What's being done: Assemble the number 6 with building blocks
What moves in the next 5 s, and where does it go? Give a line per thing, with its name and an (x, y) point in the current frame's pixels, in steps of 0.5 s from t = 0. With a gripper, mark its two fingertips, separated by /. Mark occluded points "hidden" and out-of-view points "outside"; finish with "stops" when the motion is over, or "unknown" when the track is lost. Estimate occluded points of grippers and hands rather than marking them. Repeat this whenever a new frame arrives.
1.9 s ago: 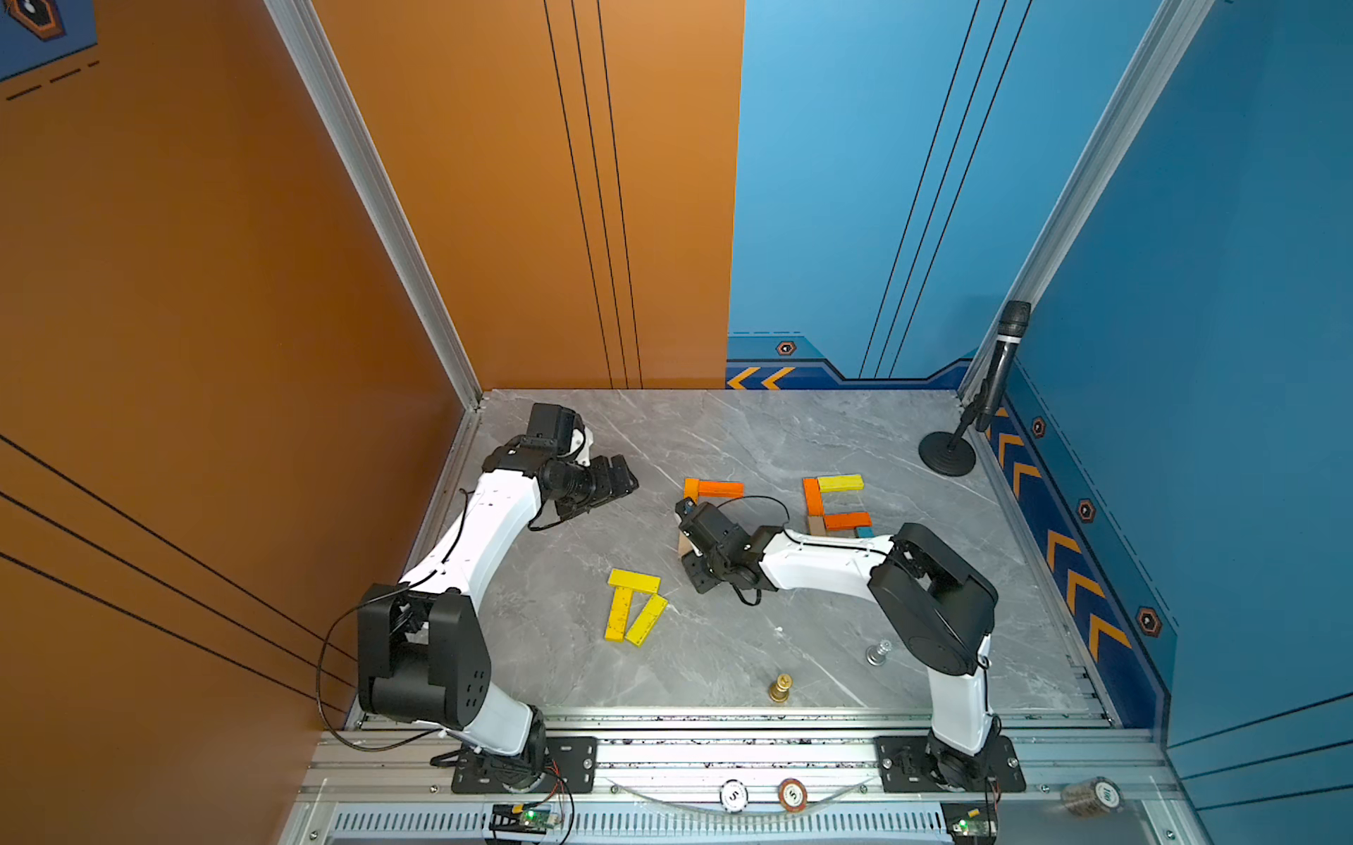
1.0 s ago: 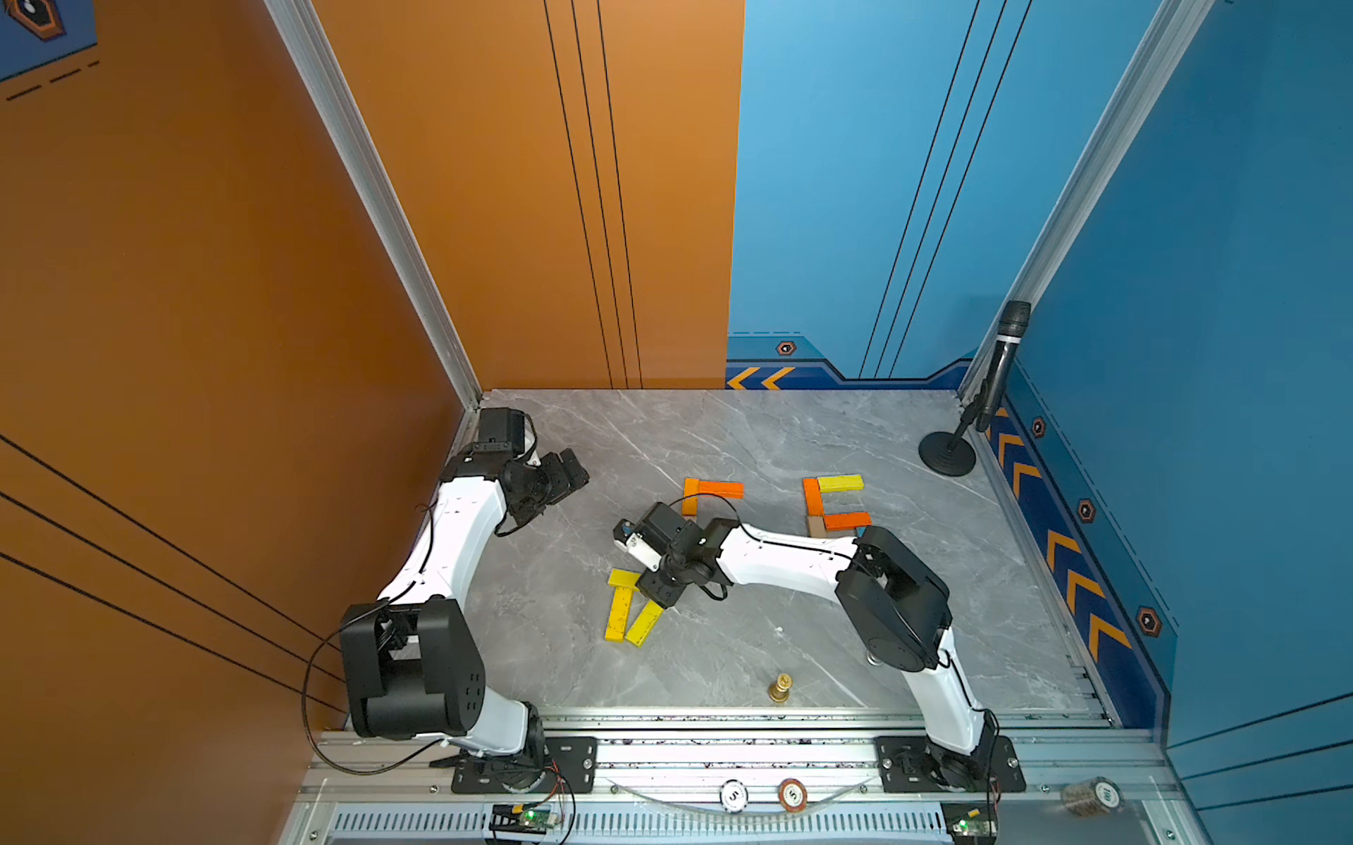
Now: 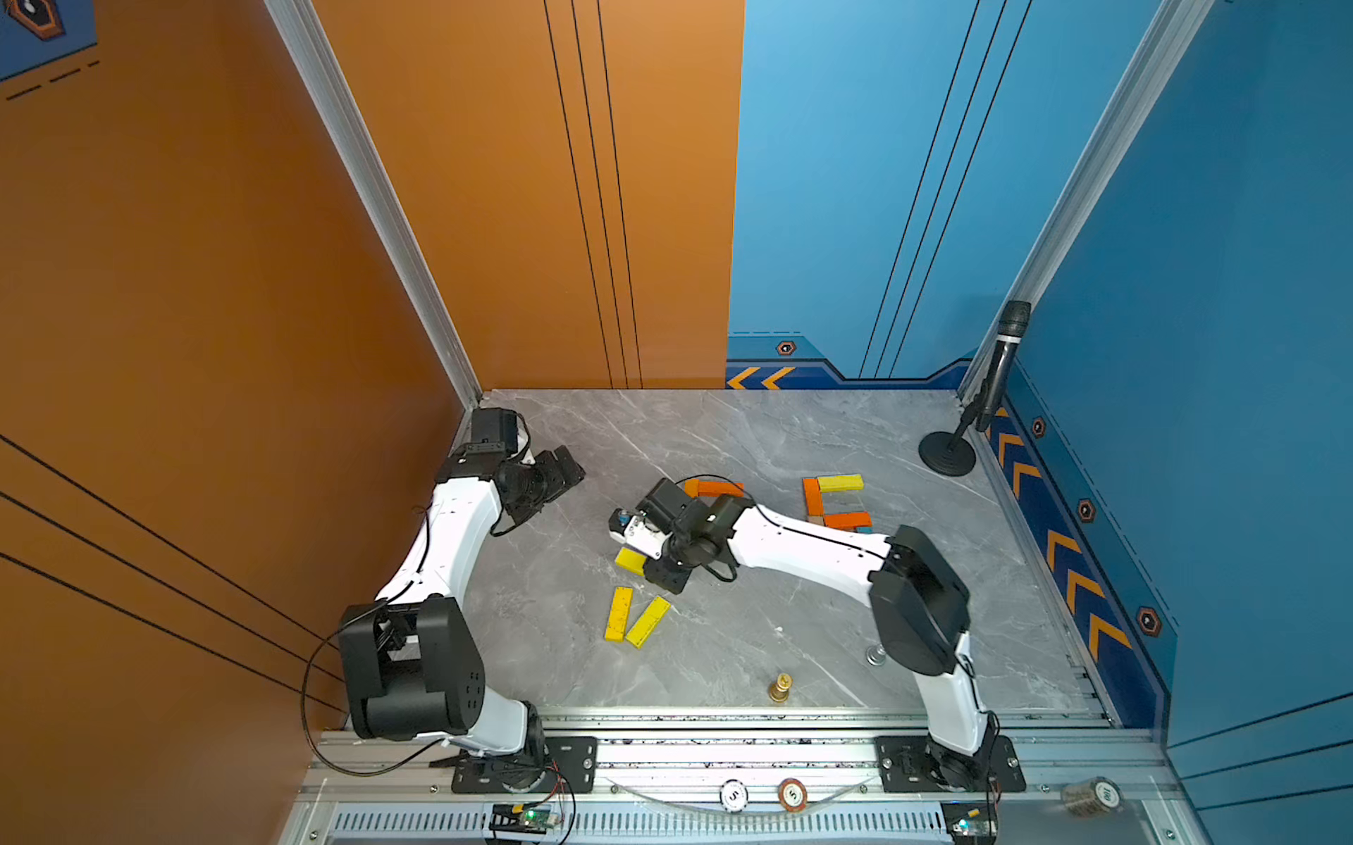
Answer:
yellow block: (638, 566) (684, 563) (729, 560) (727, 553) (724, 549) (725, 546) (727, 543) hidden hidden hidden hidden
robot's left gripper: (543, 502)/(582, 473) (558, 502)/(598, 475) (564, 503)/(604, 477) (566, 502)/(605, 476) (567, 502)/(606, 476) (568, 501)/(607, 476) (572, 502)/(611, 476) stops
robot's right gripper: (650, 577)/(657, 566) (734, 562)/(743, 552) (734, 574)/(743, 566) (724, 563)/(742, 545) (734, 569)/(754, 551) (744, 555)/(765, 540) (720, 560)/(749, 554) (715, 565)/(744, 563) (711, 555)/(739, 554) (707, 547)/(734, 546) (706, 541)/(733, 541)

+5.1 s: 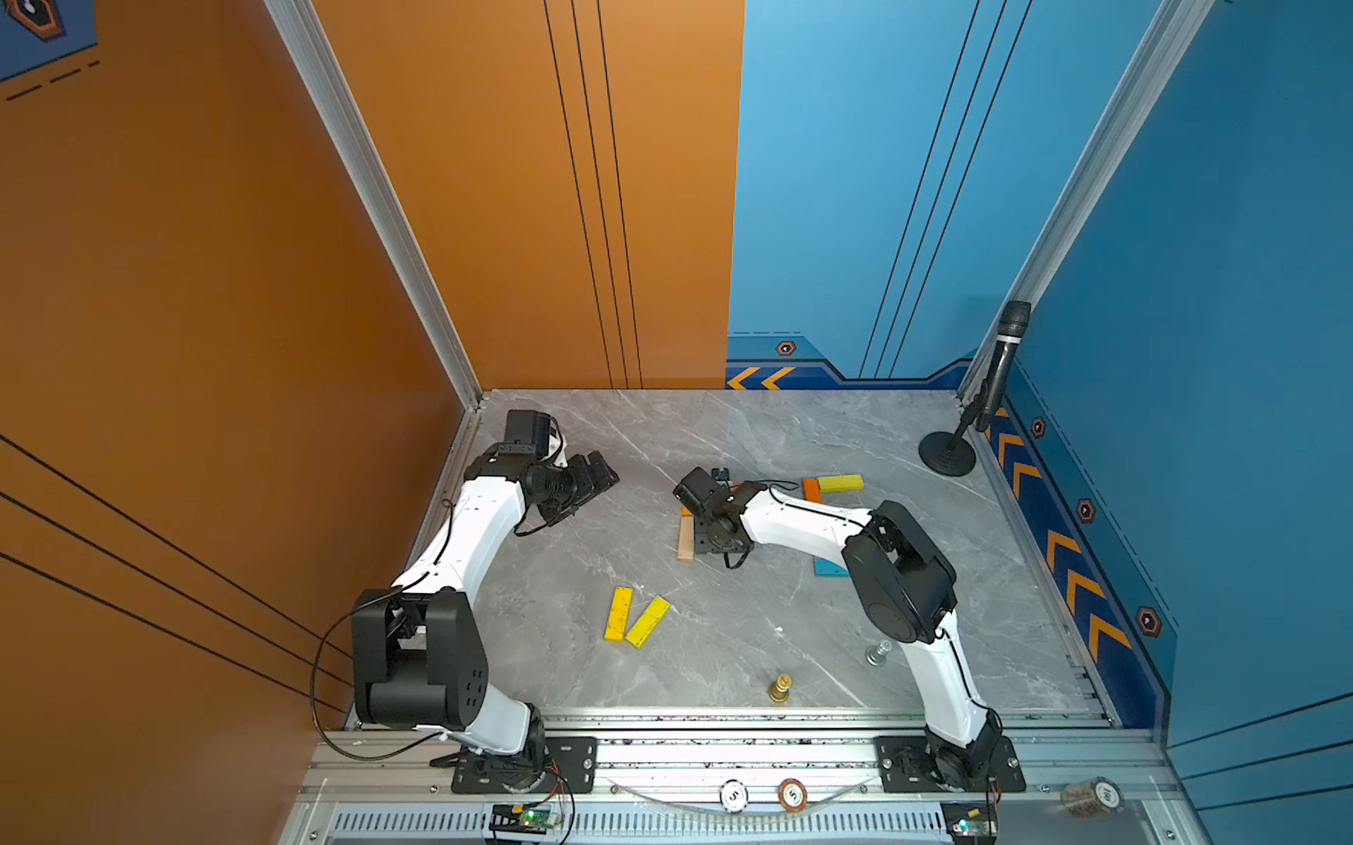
robot's right gripper: (706, 540)/(733, 540) (708, 534)/(735, 534) (755, 509)/(782, 510) (757, 528)/(783, 526) (751, 529)/(779, 526) (750, 530)/(779, 528) (749, 530)/(779, 528) (749, 534)/(779, 532) stops

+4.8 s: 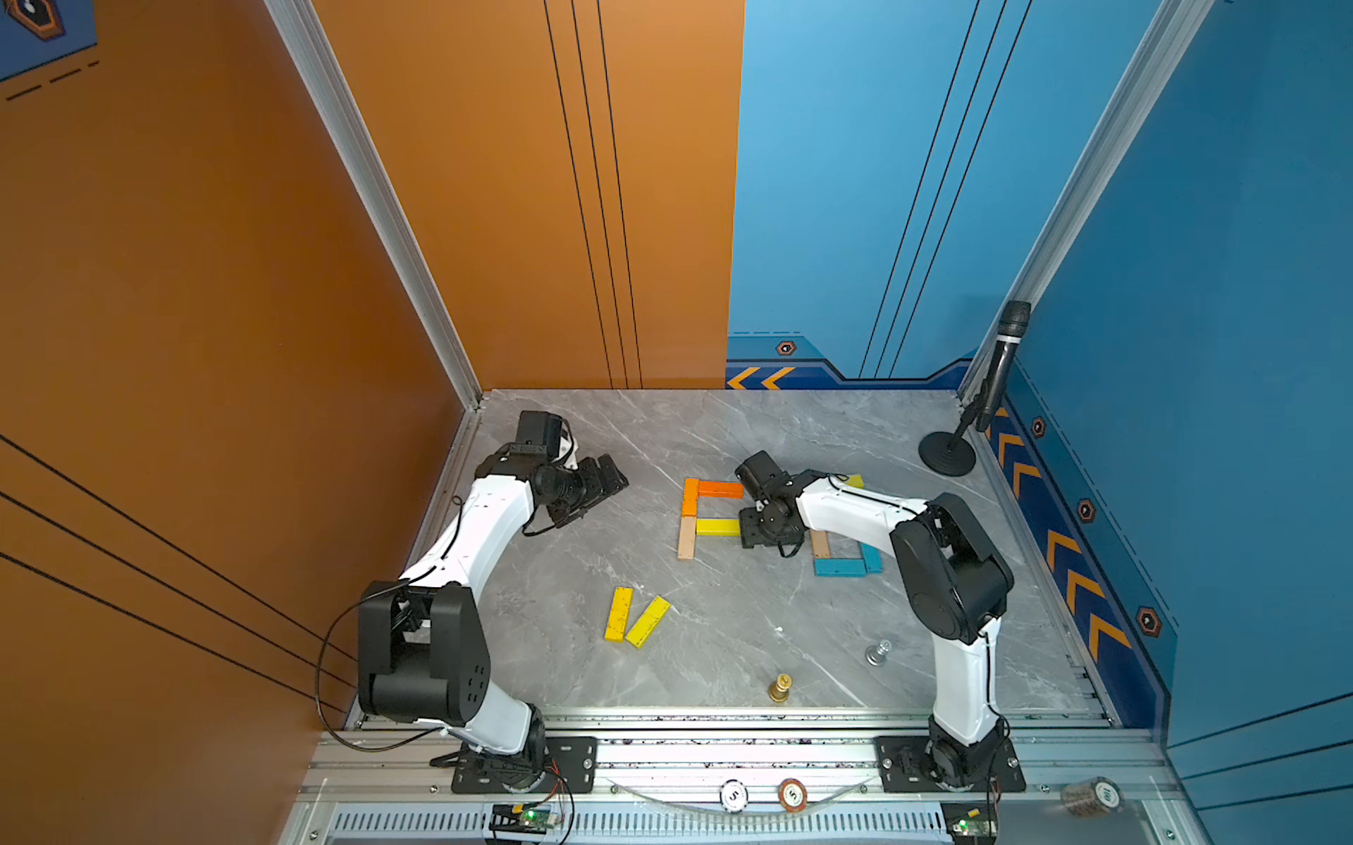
yellow block: (617, 613) (617, 613) (617, 613) (617, 613) (617, 613) (664, 581) (717, 571) (734, 580) stops
robot's left gripper: (589, 508)/(627, 483) (589, 508)/(627, 483) (597, 517)/(641, 499) (592, 601)/(636, 595) (600, 624)/(629, 619) (640, 582)/(657, 581) (719, 579)/(735, 581) (724, 583)/(754, 586) (630, 507)/(677, 491) (593, 531)/(643, 515) (588, 528)/(636, 510)
robot's right gripper: (746, 539)/(778, 537) (746, 542)/(777, 540) (733, 534)/(767, 533) (754, 561)/(790, 560) (746, 568)/(781, 566) (768, 545)/(803, 548) (823, 528)/(857, 540) (824, 536)/(860, 547) (761, 542)/(797, 546) (723, 582)/(750, 582) (729, 583)/(744, 584)

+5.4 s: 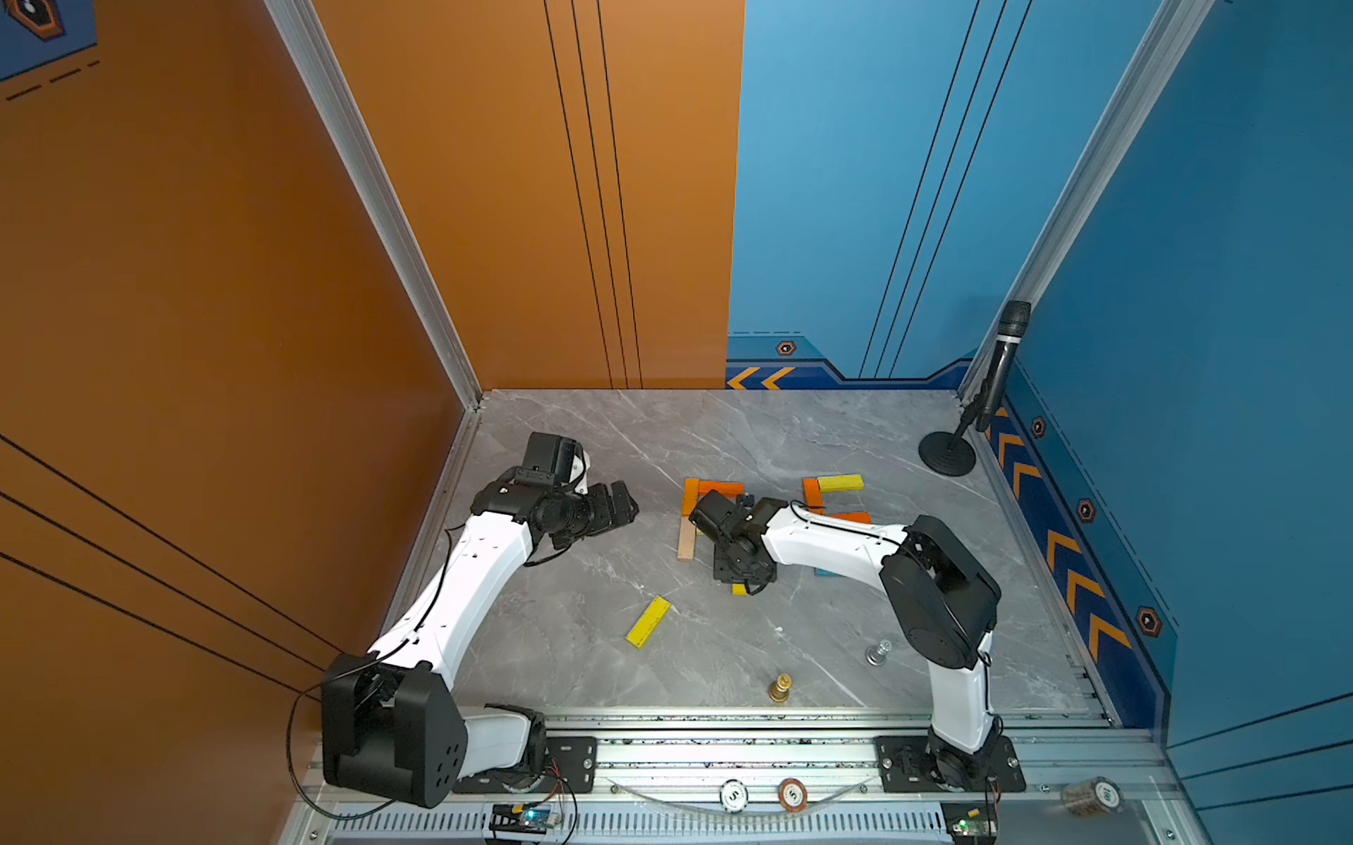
robot's left gripper: (589, 527)/(636, 509) (589, 526)/(635, 507) (590, 525)/(635, 506) (590, 526)/(635, 506) (590, 526)/(634, 506) (589, 526)/(634, 506) (589, 526)/(634, 506) (589, 525)/(633, 506) (587, 525)/(631, 505) (575, 526)/(619, 503) (553, 526)/(598, 498)
robot's right gripper: (732, 573)/(748, 574) (730, 571)/(745, 572) (729, 567)/(744, 568) (728, 565)/(743, 566) (729, 564)/(743, 565) (729, 564)/(743, 565) (731, 562)/(745, 563) (730, 560)/(744, 561) (723, 559)/(751, 561) (693, 574)/(731, 560) (647, 635)/(681, 591)

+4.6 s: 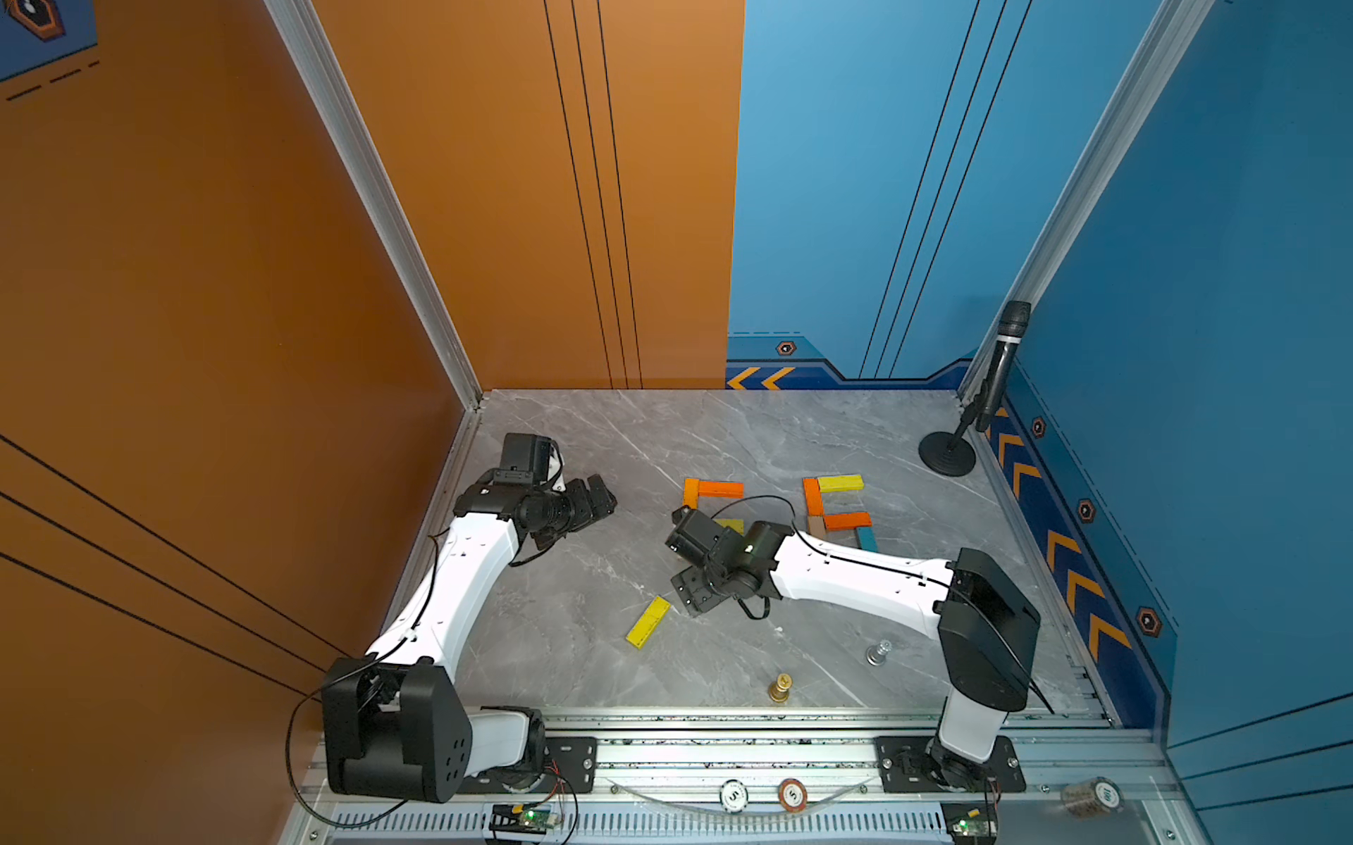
yellow block: (647, 621) hidden hidden hidden hidden (687, 604) hidden hidden hidden hidden hidden
robot's left gripper: (570, 526)/(614, 502) (552, 526)/(597, 498) (550, 527)/(595, 499) (550, 527)/(595, 499) (551, 527)/(595, 498) (551, 527)/(595, 498) (537, 530)/(578, 500) (526, 535)/(566, 503) stops
robot's right gripper: (685, 593)/(724, 569) (642, 637)/(675, 593) (632, 642)/(666, 598) (634, 643)/(667, 608) (667, 615)/(712, 600) (669, 596)/(716, 577) (676, 613)/(708, 604) (669, 627)/(701, 625) (668, 616)/(698, 621) (672, 594)/(701, 601) (673, 584)/(701, 594)

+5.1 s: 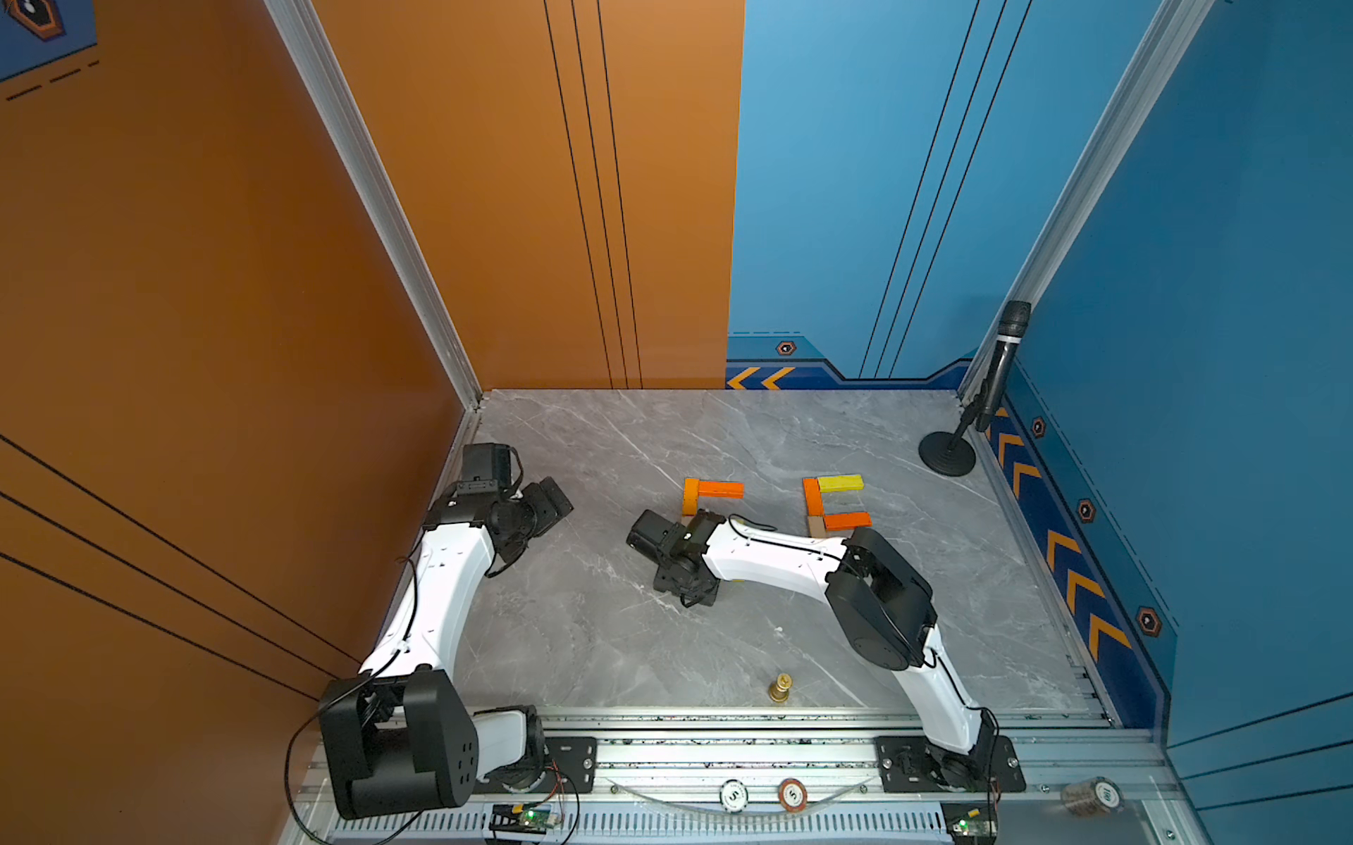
robot's left gripper: (528, 536)/(567, 503) (539, 535)/(580, 505) (592, 560)/(633, 546) (632, 621)/(667, 622) (654, 609)/(683, 610) (662, 589)/(683, 589) (667, 582)/(687, 582) (674, 578)/(692, 578) (678, 576)/(695, 576) (673, 569)/(695, 569) (540, 495)/(595, 485)
robot's right gripper: (672, 582)/(701, 592) (675, 561)/(706, 568) (765, 520)/(799, 526) (807, 521)/(841, 528) (803, 521)/(836, 529) (797, 527)/(830, 534) (797, 530)/(830, 536) (797, 533)/(830, 539) (796, 534)/(829, 540) (794, 534)/(834, 540) (876, 498)/(933, 506)

